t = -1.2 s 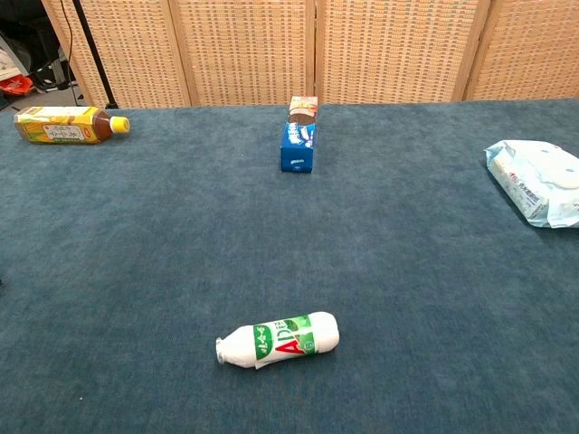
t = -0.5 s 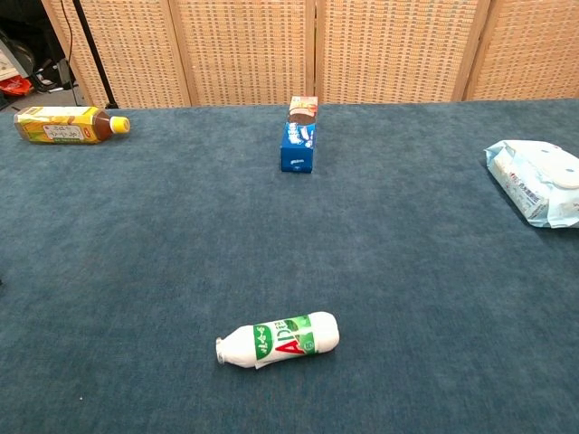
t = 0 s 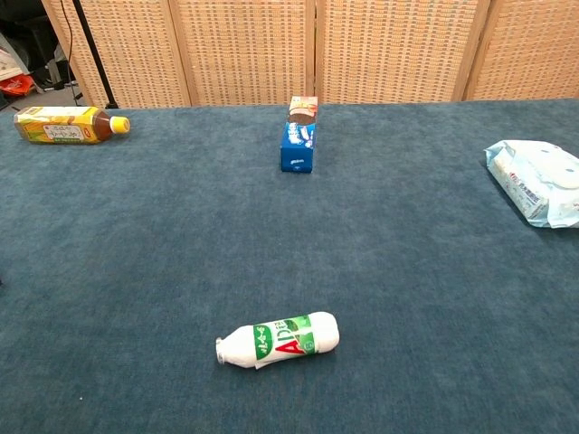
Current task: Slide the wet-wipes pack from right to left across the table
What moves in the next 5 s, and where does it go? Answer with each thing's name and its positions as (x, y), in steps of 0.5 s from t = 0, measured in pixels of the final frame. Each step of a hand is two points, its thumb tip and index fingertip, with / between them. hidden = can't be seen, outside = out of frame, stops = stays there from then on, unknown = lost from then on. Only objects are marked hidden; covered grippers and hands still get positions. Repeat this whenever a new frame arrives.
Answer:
light blue wet-wipes pack: (552, 184) (552, 184) (547, 186) (513, 197) (443, 217) (372, 237) (326, 248) (292, 256) (265, 264) stops
right robot hand: outside outside (577, 135)/(559, 132) (558, 151)/(505, 150) (484, 163)/(430, 161) (397, 185)/(352, 180) (344, 193)/(304, 189) (305, 193)/(267, 189) (262, 183)/(223, 179) (281, 113)/(229, 110) outside

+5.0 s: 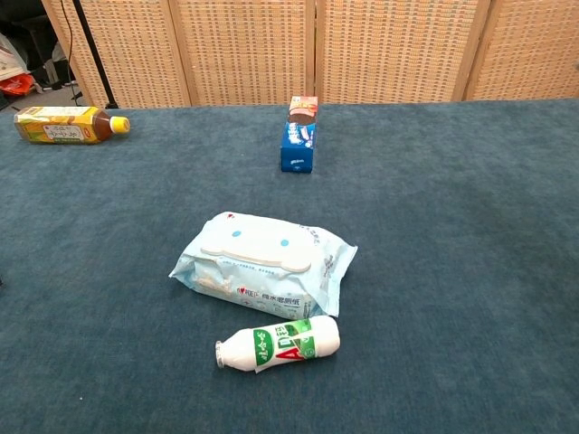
light blue wet-wipes pack: (265, 264) (265, 264) (265, 264) (265, 264) (265, 264) (254, 261) (231, 253) (163, 223) (95, 208) (30, 198) (0, 195)
left robot hand: outside (132, 183)/(261, 106) (187, 219)/(321, 176) (258, 260)/(381, 255) (303, 277)/(394, 288) (297, 274)/(339, 290) (272, 262)/(273, 280) (195, 224)/(196, 244) (122, 206)/(126, 226) (50, 191)/(57, 212) (13, 184)/(24, 206)

